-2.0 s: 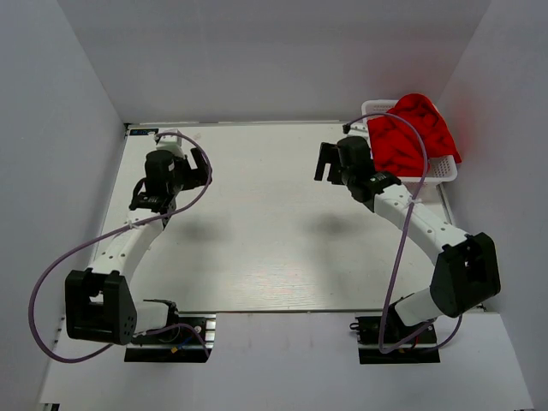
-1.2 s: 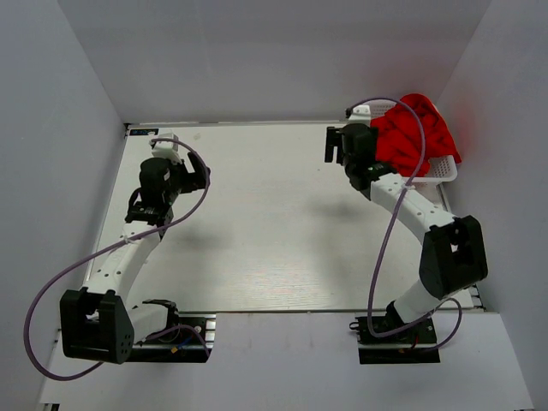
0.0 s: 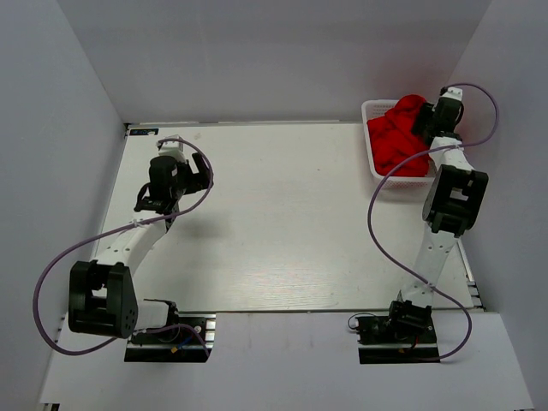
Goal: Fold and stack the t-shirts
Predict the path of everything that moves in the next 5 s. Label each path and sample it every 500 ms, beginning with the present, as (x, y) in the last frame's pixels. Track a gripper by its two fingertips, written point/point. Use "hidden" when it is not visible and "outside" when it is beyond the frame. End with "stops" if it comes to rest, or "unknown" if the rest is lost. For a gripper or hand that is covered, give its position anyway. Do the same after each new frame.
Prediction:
red t-shirt: (417, 128) (416, 127) (414, 91) (315, 92) (291, 202) (291, 202) (291, 202) (291, 202) (291, 202) (288, 202) (294, 198)
robot's left gripper: (187, 177)/(212, 172) (188, 174)/(213, 170) (188, 175)/(213, 171) (183, 177)/(209, 173) (184, 193)/(210, 190) (222, 193)/(242, 196) (260, 163)/(278, 172) (273, 170)/(278, 173) (269, 171)/(279, 176) (265, 175)/(266, 175) (251, 170)/(252, 171)
robot's right gripper: (420, 126)/(436, 130) (433, 116)/(433, 116) (434, 46)/(434, 46) (328, 53)/(328, 53) (302, 157)/(319, 153) (328, 161)/(351, 161) (326, 192)/(348, 195) (322, 195)/(342, 200) (314, 187)/(332, 190) (325, 190)/(325, 190) (349, 177)/(349, 177)

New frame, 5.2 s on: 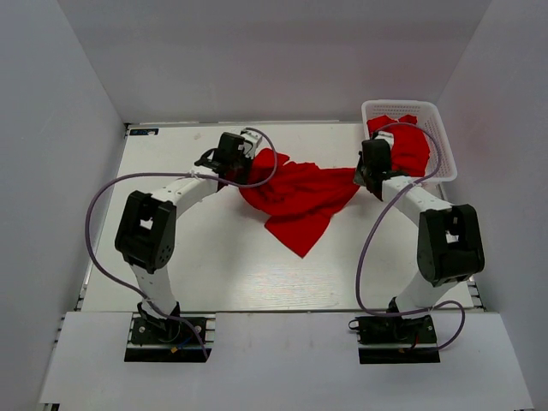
red t-shirt: (297, 196) (301, 155) (297, 115) (300, 107) (306, 113) (281, 178) (279, 180) (279, 180) (283, 191) (288, 213) (288, 223)
robot's left gripper: (245, 176)/(246, 177) (232, 106)/(233, 106) (183, 82)/(184, 82) (181, 73)/(182, 73) (195, 77)/(197, 76) (182, 212)/(208, 204) (171, 210)/(196, 198) (192, 176)/(215, 167) (215, 187)/(236, 180) (217, 228)/(239, 222) (180, 211)/(203, 199)
robot's right gripper: (361, 176)/(361, 176) (372, 107)/(372, 107) (412, 74)/(412, 74) (416, 54)/(416, 54) (395, 50)/(395, 50) (354, 186)/(374, 189) (346, 177)/(371, 179) (321, 182)/(343, 181) (319, 196)/(340, 199) (327, 242)/(350, 246) (314, 179)/(337, 181)

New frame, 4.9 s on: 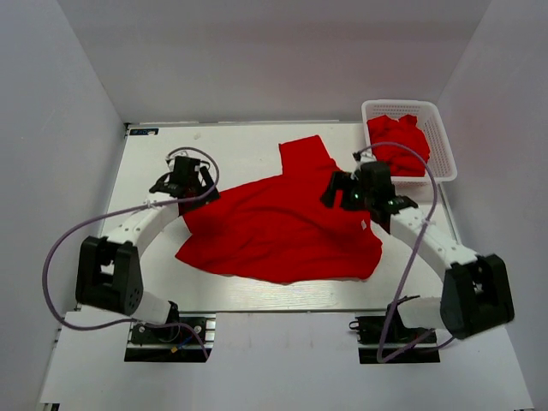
red t-shirt: (288, 223) (288, 223) (288, 223) (288, 223) (288, 223) (288, 223) (288, 223) (288, 223) (279, 199) (267, 159) (295, 147)
robot's left gripper: (188, 208)/(213, 197) (173, 220)/(194, 207) (190, 202)/(190, 202) (195, 203)/(195, 203) (195, 208)/(195, 208) (194, 210)/(194, 210) (193, 208)/(193, 208) (191, 205)/(191, 205) (179, 155)/(179, 155) (151, 111)/(151, 111) (83, 98)/(83, 98)
robot's right gripper: (321, 198)/(344, 200) (309, 172)/(332, 173) (312, 170)/(335, 172) (307, 141)/(330, 141) (305, 140)/(326, 140) (302, 146)/(322, 145) (303, 151)/(313, 150) (314, 153)/(314, 153) (338, 104)/(338, 104) (391, 74)/(391, 74) (490, 60)/(490, 60)

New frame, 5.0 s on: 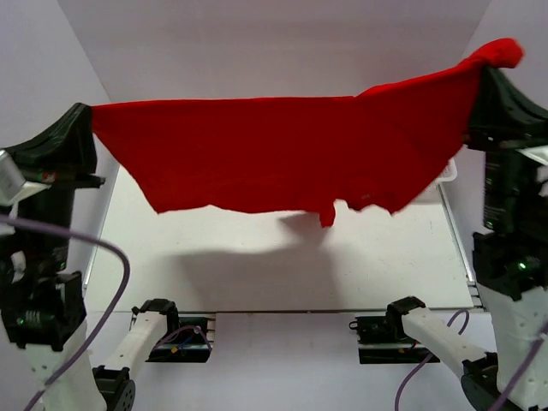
red t-shirt: (296, 146) (292, 183) (282, 210) (273, 215) (274, 217) (274, 226) (274, 230) stops
robot's left gripper: (83, 98)/(83, 98) (90, 87)/(90, 87) (180, 141)/(180, 141) (193, 152)/(193, 152) (191, 157)/(191, 157) (182, 169)/(182, 169) (180, 189)/(180, 189) (164, 211)/(187, 202) (161, 191)/(185, 179) (180, 194)/(203, 184) (179, 194)/(202, 184)
robot's right gripper: (490, 60)/(490, 60) (504, 14)/(504, 14) (338, 111)/(338, 111) (318, 129)/(318, 129) (323, 144)/(323, 144) (337, 159)/(337, 159) (340, 178)/(340, 178) (328, 228)/(346, 226) (321, 213)/(343, 210) (317, 212)/(338, 209) (314, 236)/(328, 232)

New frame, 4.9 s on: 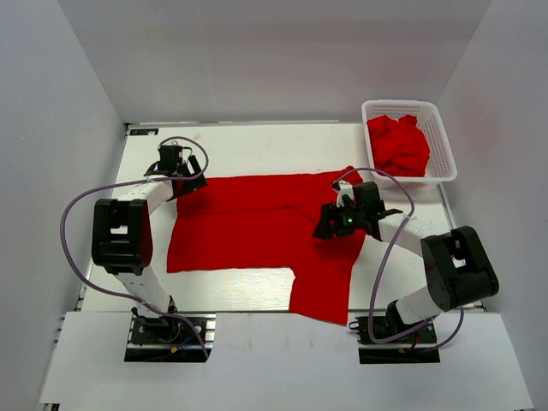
red t-shirt: (274, 231) (274, 231) (274, 231) (273, 232) (272, 234) (271, 234) (271, 234) (271, 234) (271, 233) (276, 209) (277, 197)
robot's left gripper: (179, 194)/(202, 184) (178, 195)/(201, 185) (178, 195)/(201, 185) (178, 196)/(201, 187) (178, 198)/(201, 189) (176, 197)/(200, 188) (176, 198)/(200, 190) (178, 193)/(202, 185) (191, 185)/(213, 178) (193, 166)/(214, 159) (188, 167)/(210, 161)
robot's right gripper: (313, 234)/(327, 231) (319, 230)/(336, 225) (315, 217)/(335, 214) (308, 231)/(324, 226) (302, 249)/(314, 238) (300, 254)/(311, 243) (295, 261)/(302, 250) (300, 224)/(322, 213) (316, 203)/(339, 203) (316, 166)/(338, 168) (317, 164)/(337, 157)

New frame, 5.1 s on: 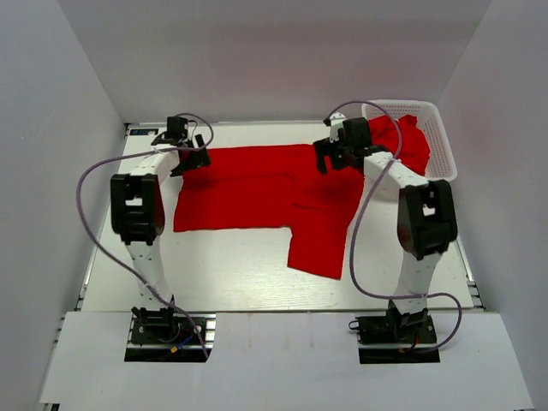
red t-shirt: (277, 195) (277, 195) (277, 195) (277, 195) (277, 195) (276, 194) (274, 188) (272, 181) (272, 175) stops
robot's left gripper: (183, 173)/(206, 166) (169, 230)/(192, 216) (172, 227)/(182, 220) (181, 218)/(181, 218) (182, 218)/(182, 218) (185, 219)/(185, 219) (188, 217)/(188, 217) (186, 193)/(186, 193) (185, 176)/(185, 176) (188, 171)/(188, 171) (187, 182)/(187, 182)
robot's right gripper: (317, 167)/(338, 159) (321, 217)/(345, 212) (323, 236)/(347, 232) (318, 266)/(341, 260) (320, 262)/(328, 260) (322, 262)/(322, 262) (319, 220)/(319, 220) (323, 182)/(323, 182) (327, 163)/(327, 163) (328, 158)/(328, 158) (328, 157)/(328, 157)

